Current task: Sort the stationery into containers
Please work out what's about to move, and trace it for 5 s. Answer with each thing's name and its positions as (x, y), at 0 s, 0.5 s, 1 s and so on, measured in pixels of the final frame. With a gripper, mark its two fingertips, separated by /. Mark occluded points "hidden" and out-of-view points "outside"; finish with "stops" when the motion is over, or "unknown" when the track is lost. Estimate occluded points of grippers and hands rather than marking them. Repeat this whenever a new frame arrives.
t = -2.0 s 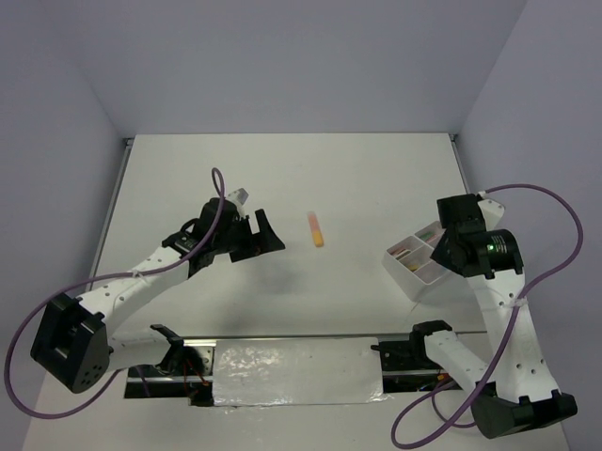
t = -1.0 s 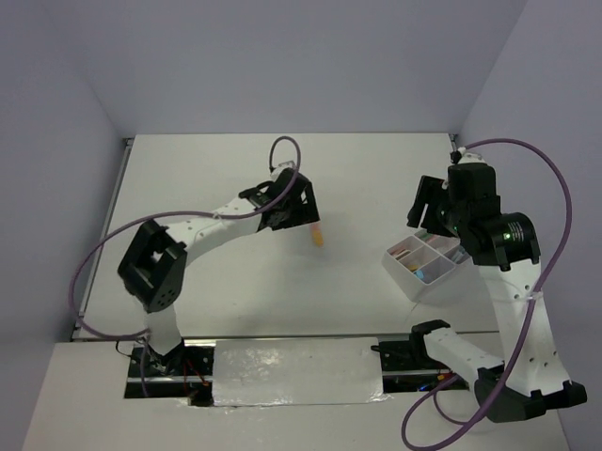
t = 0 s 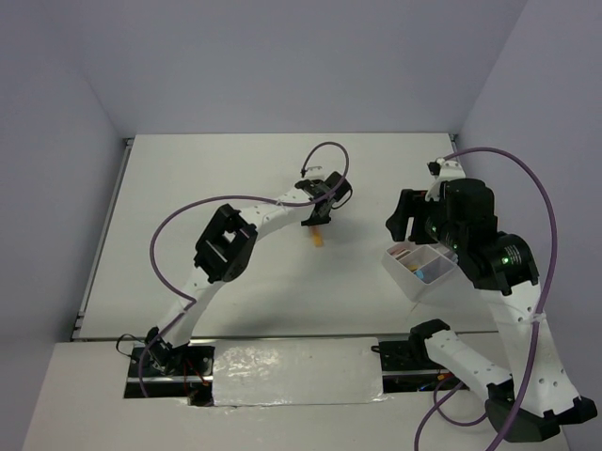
pink and orange highlighter: (315, 228) (300, 235) (288, 217) (283, 218) (278, 219) (278, 216) (282, 212) (297, 208) (307, 218) (316, 241) (315, 246)
robot's left gripper: (306, 222)/(316, 220) (291, 229)/(299, 225) (282, 210)/(288, 203) (272, 215)/(277, 207) (269, 213)/(274, 205) (264, 209)/(269, 201) (269, 207)/(274, 199) (262, 210)/(284, 192) (265, 201)/(294, 211) (308, 225)/(313, 255) (310, 253)/(309, 258)
robot's right gripper: (386, 220)/(414, 219) (351, 229)/(378, 227) (295, 237)/(312, 231) (278, 223)/(288, 219) (273, 223)/(285, 219) (275, 224)/(284, 221) (284, 221)/(290, 219) (302, 211)/(308, 208) (314, 223)/(319, 218) (320, 244)/(322, 237) (319, 252)/(320, 245)

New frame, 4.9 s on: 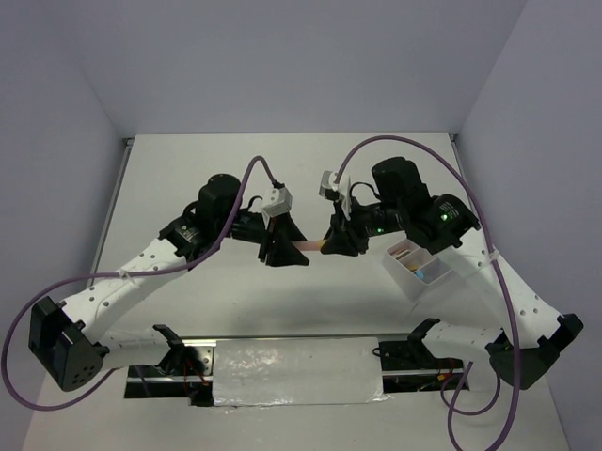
pink and orange highlighter: (315, 245) (315, 239) (313, 213) (314, 212) (318, 217) (319, 217) (353, 220) (415, 242) hidden hidden (431, 277)
robot's left gripper: (311, 247)/(310, 263) (314, 246)/(314, 252) (313, 218)/(314, 223) (315, 217)/(316, 223) (315, 226)/(315, 232) (314, 230)/(314, 236) (287, 187)/(313, 188) (220, 238)/(255, 234) (215, 244)/(250, 242) (216, 245)/(251, 244) (208, 241)/(243, 239)
robot's right gripper: (320, 248)/(322, 241) (321, 244)/(323, 237) (309, 191)/(313, 185) (304, 194)/(310, 181) (321, 213)/(322, 197) (322, 212)/(322, 205) (354, 197)/(359, 193) (442, 240)/(450, 244) (451, 248)/(459, 252) (441, 244)/(458, 254) (435, 219)/(469, 236)

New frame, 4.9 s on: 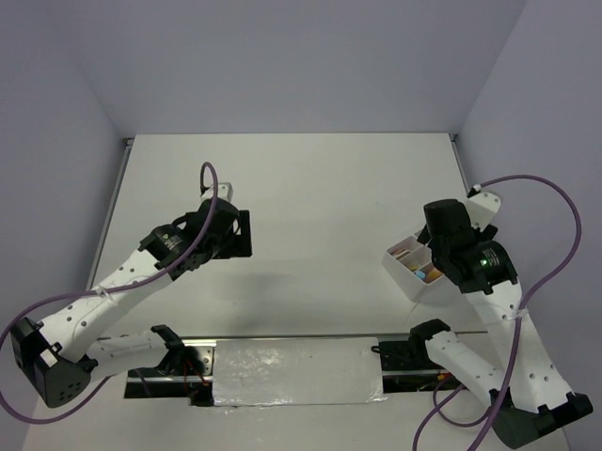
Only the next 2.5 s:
robot's left gripper: (213, 244)/(248, 243) (166, 212)/(206, 203) (55, 237)/(96, 212) (41, 263)/(81, 240) (95, 243)/(138, 227) (104, 237)/(147, 222)
robot's right gripper: (435, 231)/(465, 247) (477, 207)/(523, 224) (537, 283)/(583, 289) (517, 288)/(562, 293) (469, 255)/(514, 261) (473, 248)/(518, 256)

